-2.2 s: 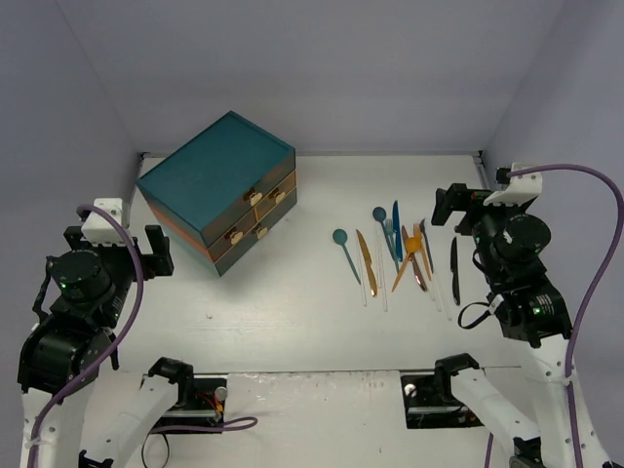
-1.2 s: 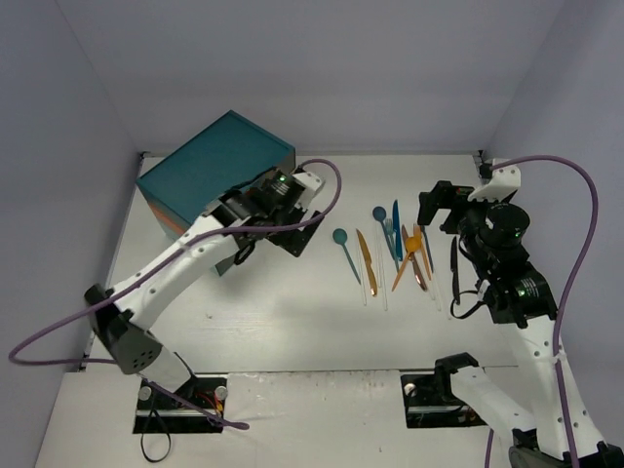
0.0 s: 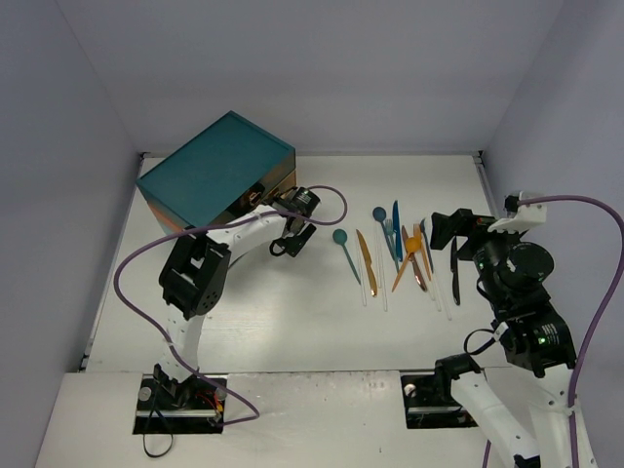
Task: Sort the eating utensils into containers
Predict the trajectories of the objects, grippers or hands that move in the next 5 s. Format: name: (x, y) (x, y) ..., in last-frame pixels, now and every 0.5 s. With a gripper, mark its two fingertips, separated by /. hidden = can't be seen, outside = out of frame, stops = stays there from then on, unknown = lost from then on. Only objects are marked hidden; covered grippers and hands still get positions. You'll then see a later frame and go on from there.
large clear drawer: (252, 230) (252, 230) (255, 233) (272, 244) (282, 251) stops
gold knife: (368, 263) (368, 263) (368, 263) (368, 263) (368, 263) (368, 263) (368, 263) (368, 263) (368, 263) (374, 253) (357, 224)
teal spoon: (346, 252) (346, 252) (346, 252) (346, 252) (351, 258) (356, 264) stops
robot's left gripper: (261, 230)/(285, 249) (262, 230)/(285, 250) (269, 234)/(292, 251) (300, 257)/(324, 273) (320, 271)/(348, 288) (319, 243)/(351, 257) (253, 220)/(289, 225) (200, 212)/(240, 214) (195, 220)/(235, 222) stops
robot's right gripper: (435, 212)/(478, 216) (433, 214)/(475, 218) (435, 216)/(477, 219) (436, 220)/(478, 224) (433, 225)/(475, 229) (409, 234)/(447, 238) (377, 272)/(393, 271) (369, 274)/(379, 273) (366, 267)/(374, 267) (373, 264)/(376, 264) (353, 225)/(356, 226)

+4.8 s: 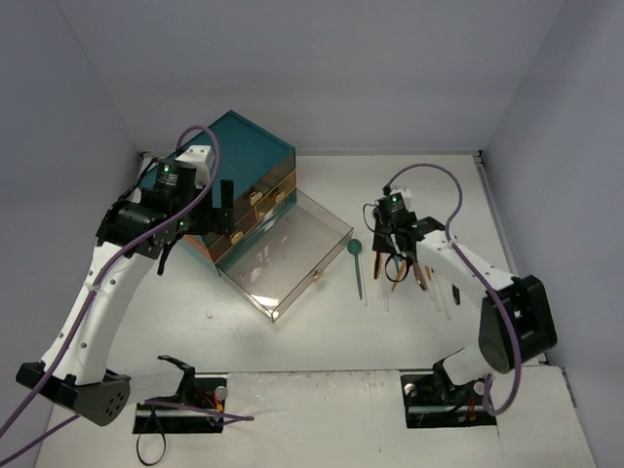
gold knife: (379, 242) (332, 229) (286, 256) (279, 260) stops
blue knife: (397, 231) (397, 231) (397, 231) (397, 231) (397, 231) (397, 231) (399, 228) (403, 218) (406, 207) (316, 223) (295, 253)
robot's left gripper: (193, 220)/(232, 222) (190, 220)/(230, 219) (183, 228)/(223, 226) (185, 229)/(225, 228) (193, 232)/(231, 232) (194, 232)/(233, 233) (195, 236)/(234, 237) (194, 236)/(233, 238) (188, 231)/(227, 236) (182, 215)/(222, 223) (152, 220)/(197, 228)
robot's right gripper: (376, 245)/(379, 246) (302, 227)/(305, 228) (278, 258)/(283, 260) (279, 237)/(301, 239) (389, 224)/(406, 226) (397, 235)/(404, 235) (394, 233)/(401, 233) (398, 233)/(401, 233) (404, 217)/(408, 217) (325, 218)/(329, 219) (291, 255)/(294, 256)

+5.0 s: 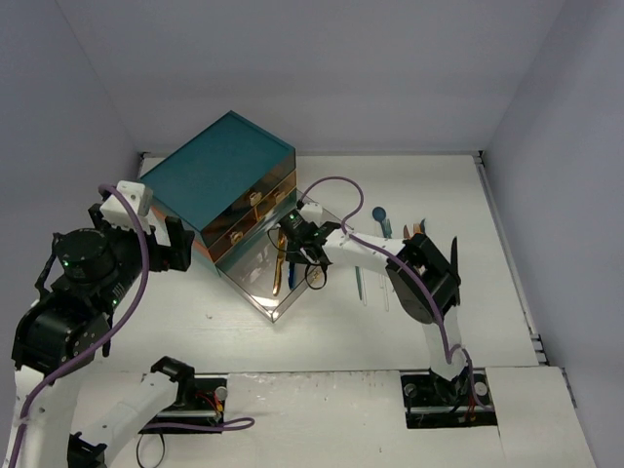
black knife: (455, 271) (455, 271) (455, 271) (455, 271) (455, 269) (454, 267) (453, 264) (386, 257) (319, 249) (288, 246) (288, 247)
robot's left gripper: (149, 222)/(194, 230) (145, 230)/(191, 238) (149, 245)/(193, 253) (149, 247)/(193, 255) (149, 247)/(193, 256) (149, 247)/(193, 256) (149, 247)/(193, 256) (153, 235)/(198, 242) (158, 232)/(202, 237) (161, 232)/(205, 237) (167, 232)/(210, 237)
robot's right gripper: (292, 257)/(295, 257) (313, 223)/(331, 225) (455, 223)/(472, 231) (455, 266)/(472, 274) (453, 275)/(468, 283) (453, 274)/(463, 279) (452, 267)/(455, 268) (394, 198)/(398, 199) (285, 235)/(288, 236) (283, 242)/(298, 244) (386, 233)/(396, 235)

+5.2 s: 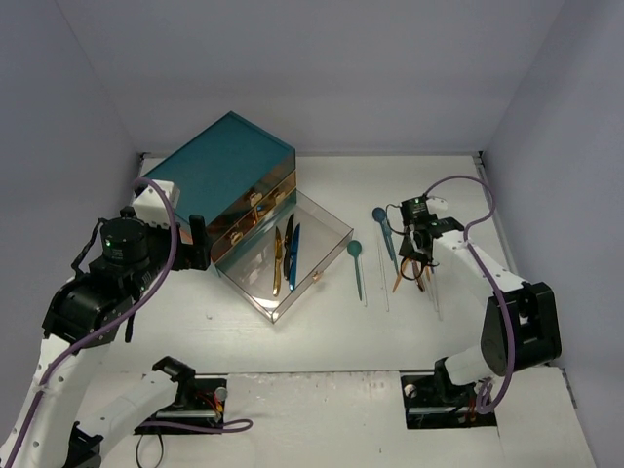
copper knife: (412, 259) (412, 259) (412, 259) (412, 259) (412, 259) (412, 259) (410, 258) (412, 255) (362, 239) (296, 234) (287, 247)
robot's left gripper: (170, 232)/(212, 237) (171, 233)/(213, 239) (171, 235)/(212, 240) (170, 235)/(212, 241) (171, 235)/(212, 241) (172, 237)/(213, 242) (170, 238)/(211, 244) (169, 239)/(211, 245) (172, 239)/(213, 244) (178, 240)/(218, 245) (197, 246)/(234, 253)
robot's right gripper: (408, 255)/(414, 256) (410, 265)/(415, 267) (402, 259)/(407, 260) (411, 256)/(417, 257) (410, 259)/(416, 260) (409, 260)/(416, 261) (409, 260)/(412, 261) (411, 262)/(414, 263) (385, 229)/(389, 230) (281, 238)/(285, 239) (277, 246)/(292, 247)

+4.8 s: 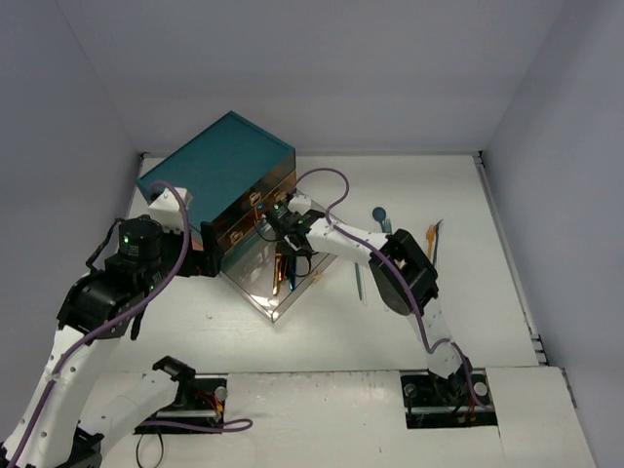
large clear drawer: (285, 254) (285, 254) (285, 254) (282, 251) (269, 242) (257, 234) (252, 230) stops
robot's left gripper: (183, 244)/(223, 249) (235, 240)/(270, 252) (310, 265)/(339, 282) (315, 277)/(343, 294) (287, 256)/(316, 270) (254, 241)/(282, 254) (251, 237)/(278, 251) (254, 219)/(284, 237) (235, 225)/(264, 244) (238, 230)/(266, 247) (247, 236)/(277, 254)
robot's right gripper: (283, 251)/(288, 252) (303, 216)/(329, 220) (431, 223)/(465, 242) (440, 241)/(474, 260) (435, 244)/(470, 262) (433, 247)/(467, 264) (431, 249)/(465, 266) stops

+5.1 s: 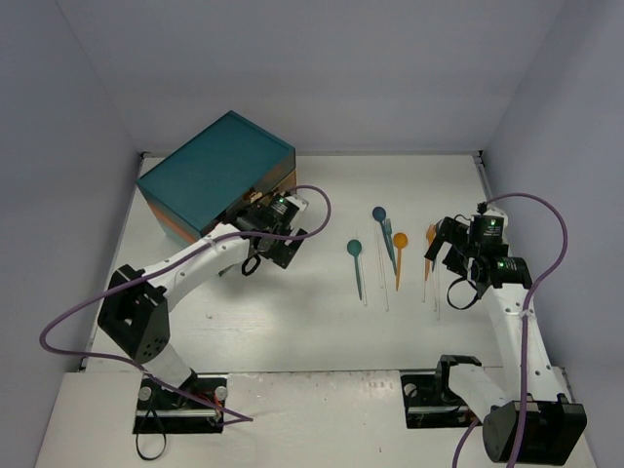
small clear drawer: (234, 239) (242, 245) (242, 245) (246, 249) (257, 257) stops
robot's left gripper: (252, 240)/(281, 258) (257, 231)/(287, 250) (244, 230)/(274, 247) (263, 249)/(292, 266) (279, 262)/(308, 279) (282, 248)/(313, 264) (216, 201)/(256, 205) (155, 212)/(199, 211) (146, 225)/(191, 224) stops
robot's right gripper: (430, 252)/(464, 268) (429, 253)/(464, 269) (429, 252)/(464, 268) (429, 252)/(463, 268) (428, 252)/(462, 267) (424, 252)/(456, 265) (381, 253)/(408, 256) (397, 252)/(412, 255) (394, 254)/(402, 256) (396, 251)/(404, 253) (402, 255)/(406, 255)

